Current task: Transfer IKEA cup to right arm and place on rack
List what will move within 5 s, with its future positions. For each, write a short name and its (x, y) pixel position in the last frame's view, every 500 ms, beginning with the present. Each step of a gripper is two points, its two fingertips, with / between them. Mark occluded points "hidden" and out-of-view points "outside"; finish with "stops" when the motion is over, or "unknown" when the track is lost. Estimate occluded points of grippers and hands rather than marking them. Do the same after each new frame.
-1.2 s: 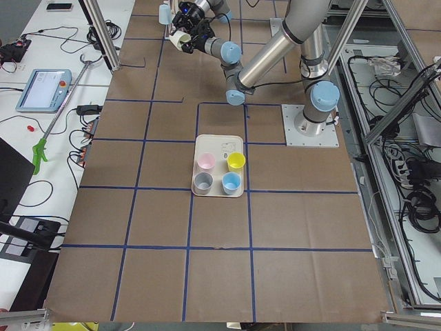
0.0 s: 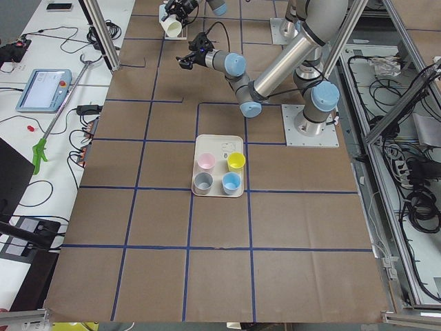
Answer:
cream white cup: (172, 27) (167, 14) (163, 0) hidden hidden hidden hidden hidden hidden (166, 5) (167, 7)
robot's left gripper: (177, 58)/(189, 44) (177, 64)/(184, 47) (180, 66)/(183, 49) (195, 60)/(196, 44) (203, 61)/(204, 47) stops
robot's right gripper: (163, 22)/(170, 32) (158, 4)/(162, 11) outside outside outside outside outside outside outside outside outside

